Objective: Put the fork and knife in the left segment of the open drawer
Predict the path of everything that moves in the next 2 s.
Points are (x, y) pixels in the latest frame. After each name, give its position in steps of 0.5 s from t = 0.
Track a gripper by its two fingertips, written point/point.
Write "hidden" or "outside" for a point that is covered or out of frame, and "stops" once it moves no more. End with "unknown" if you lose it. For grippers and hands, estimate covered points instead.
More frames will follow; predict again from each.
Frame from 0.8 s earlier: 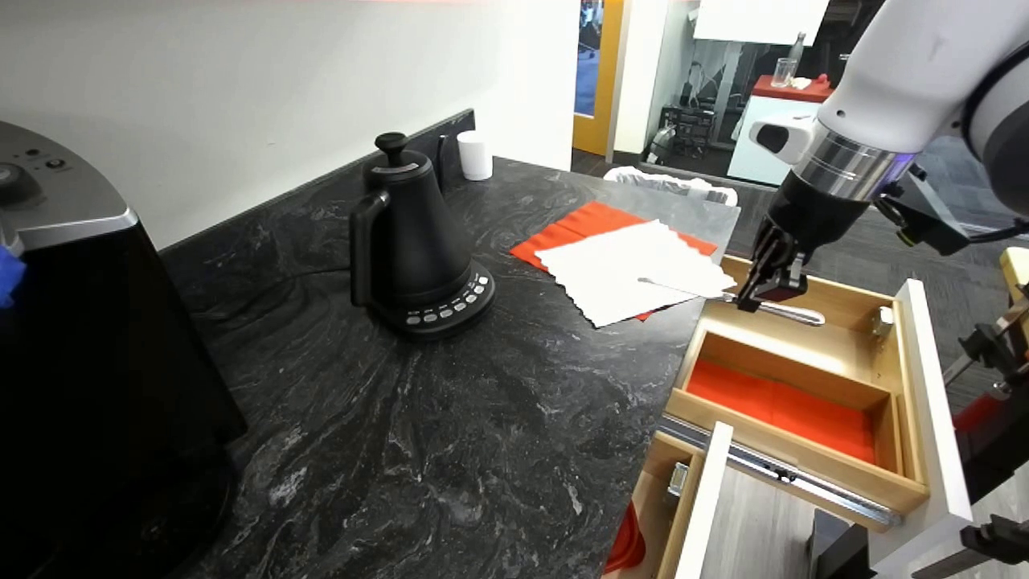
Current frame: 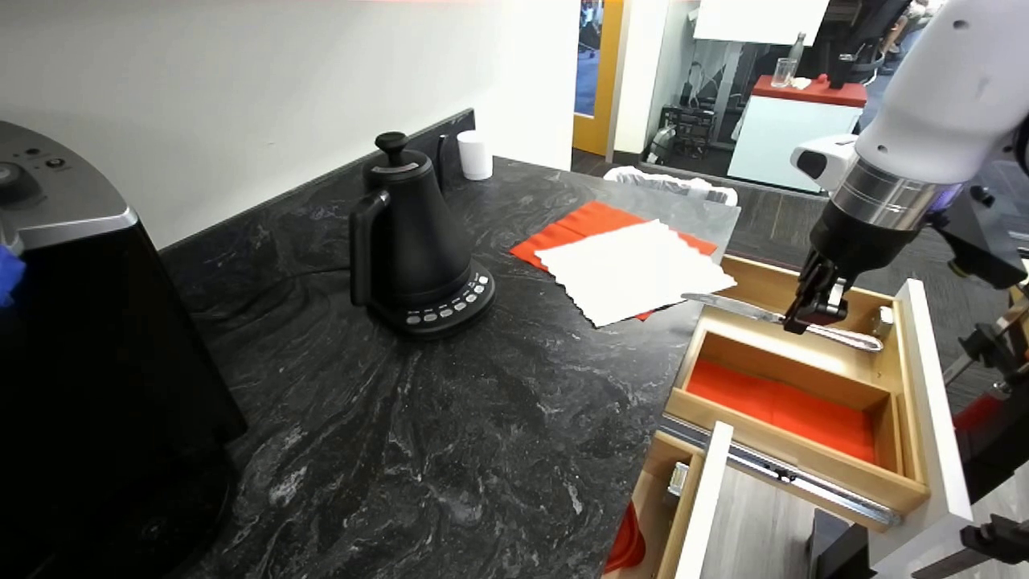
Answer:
silver table knife: (785, 320) (807, 331) (797, 357) (785, 384) (775, 407)
gripper: (791, 323)/(791, 329) (815, 332)/(815, 339) (843, 331)/(843, 338) (853, 329)/(854, 351) (848, 325)/(855, 371)

